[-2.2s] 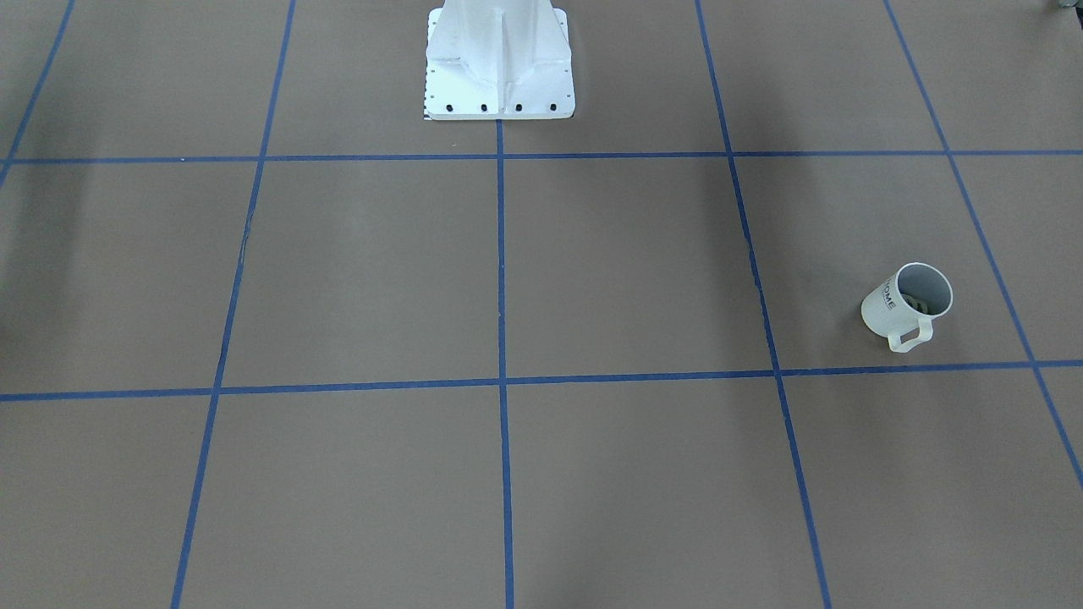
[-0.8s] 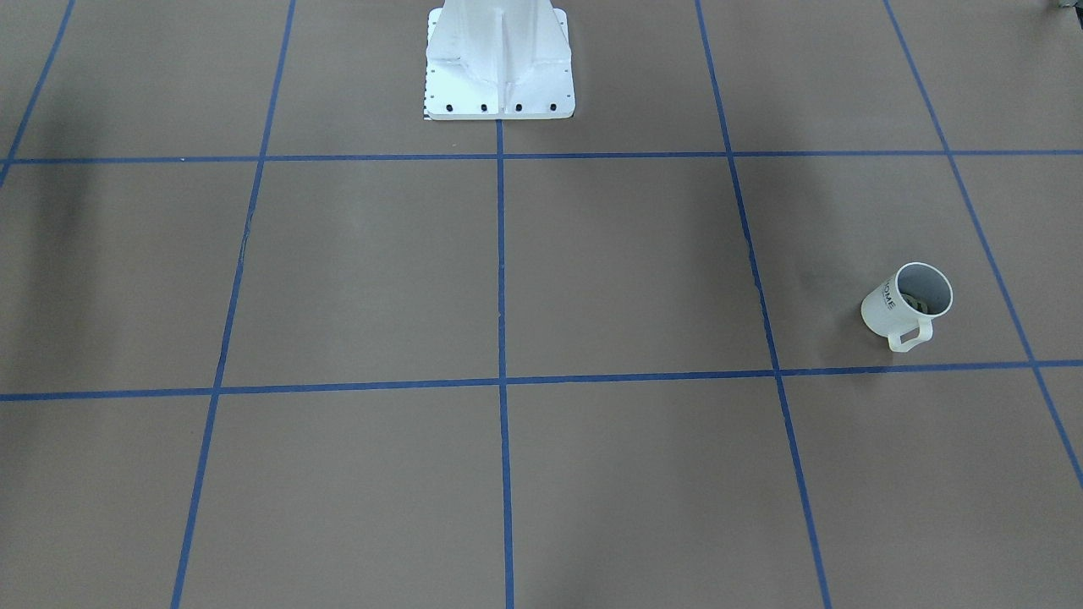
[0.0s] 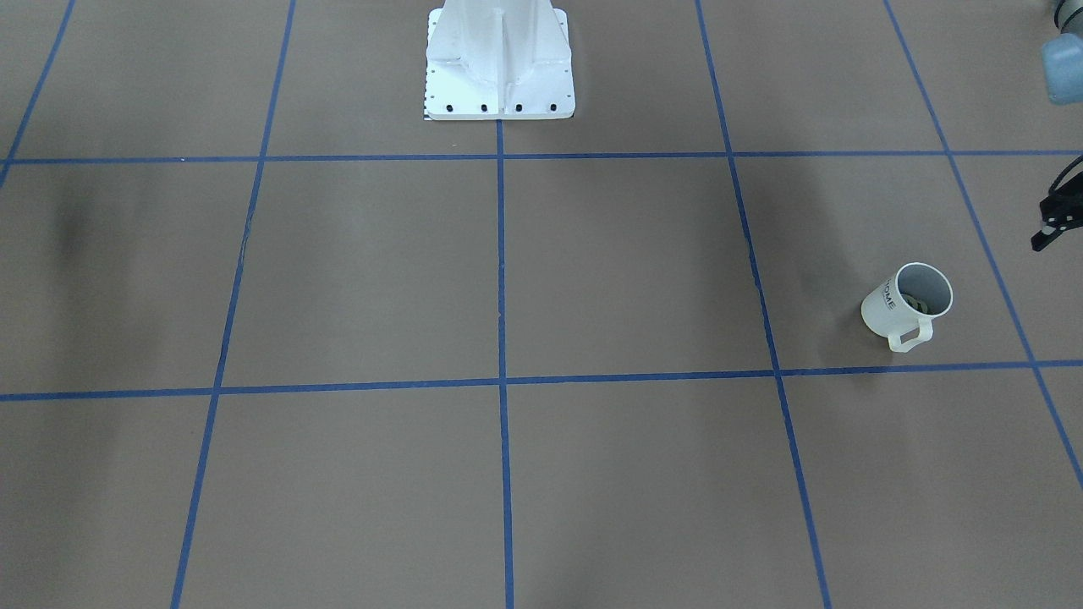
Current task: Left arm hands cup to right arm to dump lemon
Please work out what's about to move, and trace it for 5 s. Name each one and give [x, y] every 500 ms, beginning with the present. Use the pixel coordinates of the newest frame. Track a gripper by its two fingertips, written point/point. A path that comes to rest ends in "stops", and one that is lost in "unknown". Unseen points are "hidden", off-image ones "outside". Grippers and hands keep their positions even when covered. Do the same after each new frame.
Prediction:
white HOME mug: [907, 306] [907, 306] [907, 306] [906, 308] [902, 310] [887, 289] [835, 296] [765, 316] [695, 335] [643, 338] [602, 330]
robot's left gripper: outside/[1039, 247] [1025, 304]/[963, 295] [992, 306]/[934, 301] [961, 308]/[930, 304] [943, 304]/[941, 303] [925, 280]/[922, 280] [911, 282]/[909, 282] [852, 300]/[850, 300] [753, 322]/[751, 322] [676, 326]/[674, 326] [627, 316]/[624, 316]
robot's right gripper: outside [28, 288]/outside [38, 290]/outside [38, 290]/outside [39, 291]/outside [76, 305]/outside [198, 333]/[110, 377] [319, 351]/[238, 394] [441, 354]/[378, 396] [526, 313]/[470, 347] [552, 292]/[499, 324]

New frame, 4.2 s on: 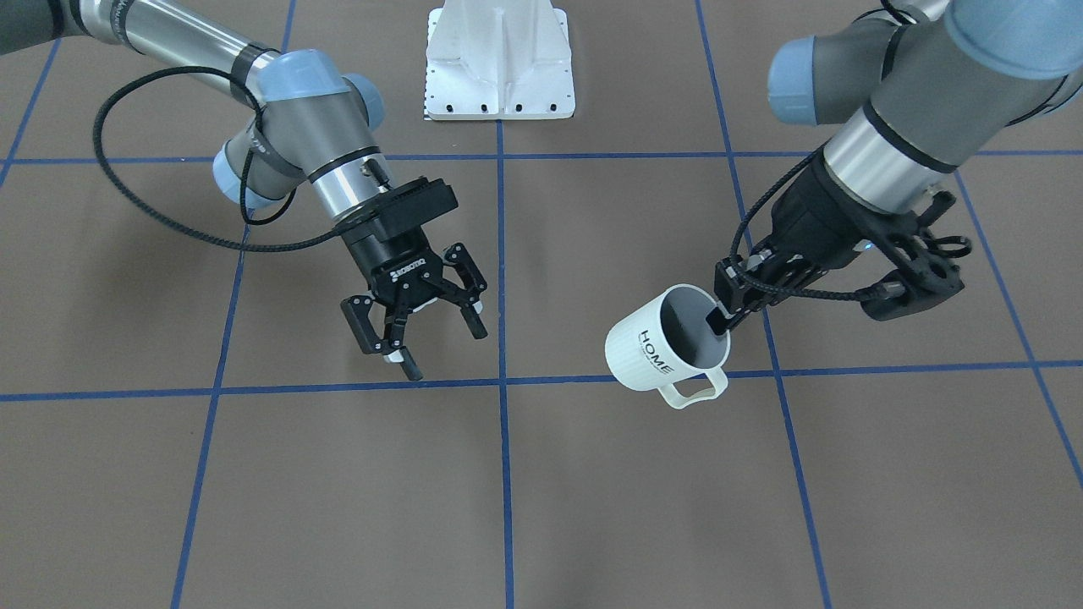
white HOME mug: [667, 343] [626, 335] [585, 326] [561, 318] [555, 310] [547, 302] [539, 294] [531, 284] [525, 276] [523, 274] [477, 271]
robot's left gripper: [715, 326]/[713, 327] [651, 323]/[648, 323] [616, 310]/[613, 311] [605, 303]/[603, 303] [599, 295]/[596, 295] [591, 287]/[589, 288] [581, 278]/[578, 278] [570, 264]/[567, 264] [567, 261]/[564, 261] [566, 259]/[563, 259] [620, 250]/[563, 249]
robot's right gripper: [482, 339]/[422, 378] [542, 300]/[488, 333] [554, 288]/[502, 321] [555, 282]/[500, 316] [554, 280]/[499, 314] [553, 280]/[498, 314] [547, 285]/[490, 317] [545, 287]/[488, 318] [545, 287]/[488, 318] [544, 290]/[492, 318] [536, 289]/[481, 318]

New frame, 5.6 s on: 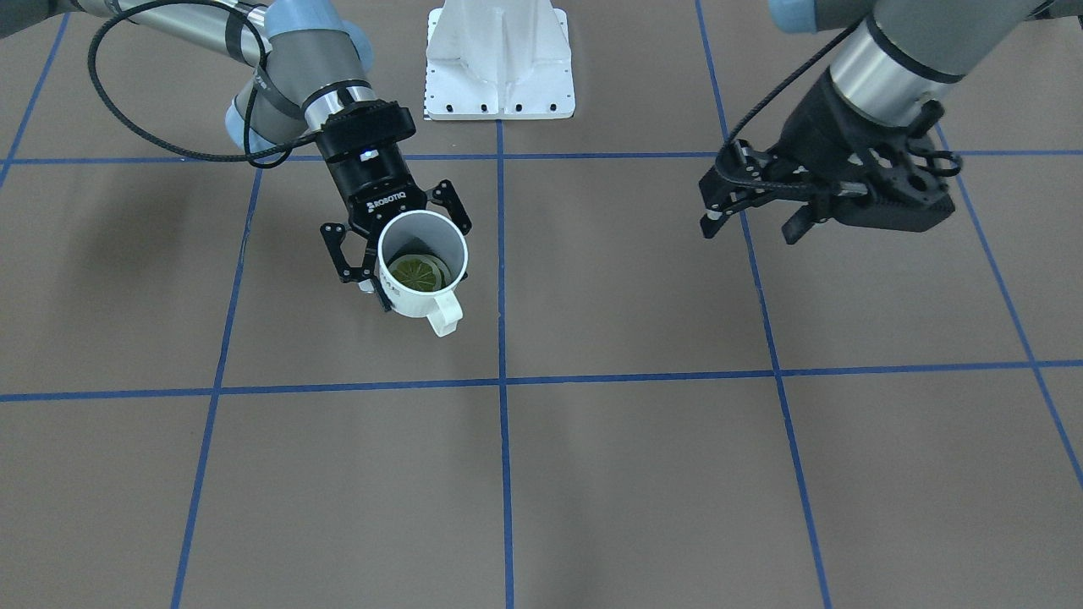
white HOME mug: [421, 267] [289, 238] [157, 210] [63, 211] [2, 211] hidden hidden hidden hidden hidden hidden
yellow-green lemon: [418, 274] [291, 245] [169, 217] hidden hidden hidden hidden hidden hidden hidden hidden
robot's left gripper: [780, 239]/[705, 232] [992, 263]/[911, 244] outside/[1017, 243] outside/[1024, 242] outside/[1035, 242] stops
robot's right gripper: [463, 282]/[396, 311] [347, 265]/[270, 291] [223, 231]/[145, 256] [82, 209]/[19, 238] outside outside outside outside outside outside outside

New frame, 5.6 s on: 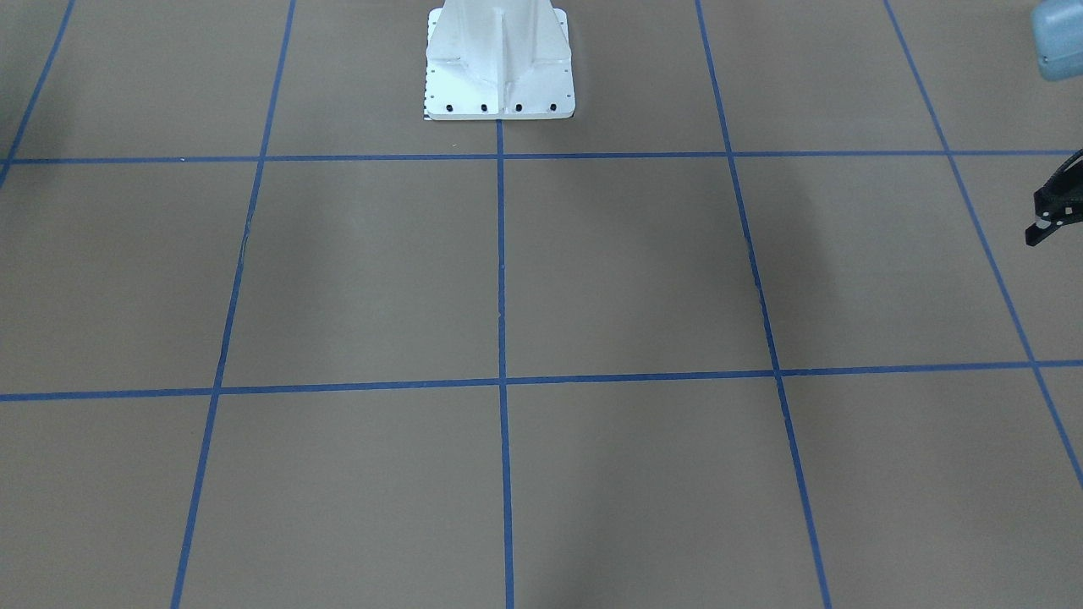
robot's left gripper: outside/[1031, 241] outside/[1030, 241] outside/[1030, 242] outside/[1030, 242] outside/[1030, 242] outside/[1030, 242] outside/[1030, 243] outside/[1030, 243] outside/[1030, 242] outside/[1017, 252] [976, 283]/[898, 269]
robot's right gripper: outside outside outside outside outside outside outside outside outside outside [19, 397]/outside

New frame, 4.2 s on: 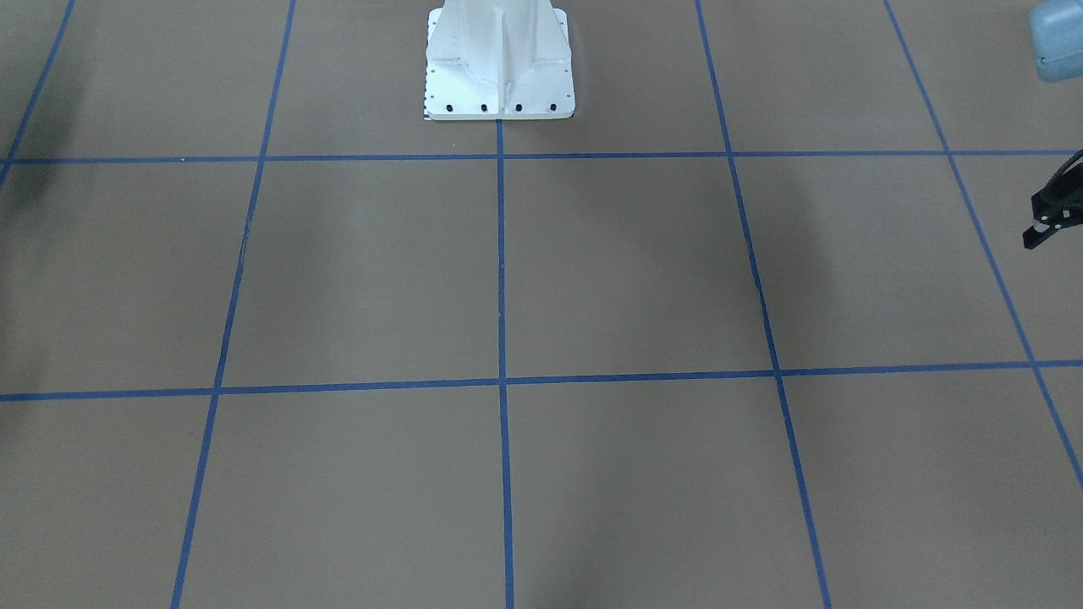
white HOME mug: hidden hidden hidden [268, 389] [373, 356] [429, 333] [440, 320] [451, 307] [457, 299] stops
robot's left gripper: outside/[1029, 244] [1068, 275]/[985, 259] [900, 283]/[826, 271] [748, 259]/[675, 250] [627, 282]/[555, 274] [579, 286]/[508, 285] [559, 285]/[489, 289] [533, 285]/[474, 287] [520, 285]/[479, 287] [512, 285]/[484, 286] [508, 285]/[487, 286]
robot's right gripper: outside outside [119, 421]/[24, 448] [356, 406]/[277, 424] [437, 376]/[363, 391] [457, 354]/[386, 363] [463, 342]/[399, 345] [472, 331]/[409, 335] [476, 324]/[411, 329] stops

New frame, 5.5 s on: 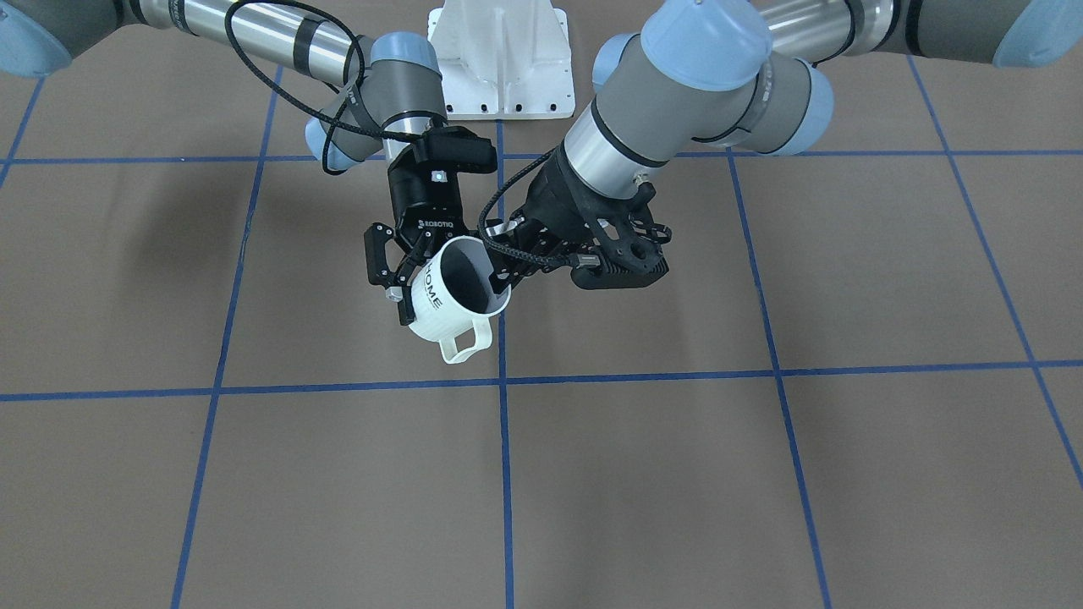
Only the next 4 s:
white HOME mug: [459, 294] [458, 296] [457, 297] [459, 300] [475, 310] [528, 334] [597, 351] [692, 357] [807, 329]
robot's left gripper: [501, 285]/[495, 286] [500, 286]/[497, 286] [500, 286]/[497, 286] [501, 287]/[498, 287] [516, 296]/[513, 296] [556, 317]/[553, 317] [632, 342]/[629, 343] [732, 344]/[729, 344] [846, 321]/[844, 321]
robot's right gripper: [477, 321]/[412, 325] [476, 319]/[404, 323] [483, 288]/[414, 293] [488, 214]/[417, 221] [473, 210]/[398, 221] [425, 274]/[338, 285] [300, 375]/[196, 392] [164, 397]/[56, 415] [63, 396]/outside

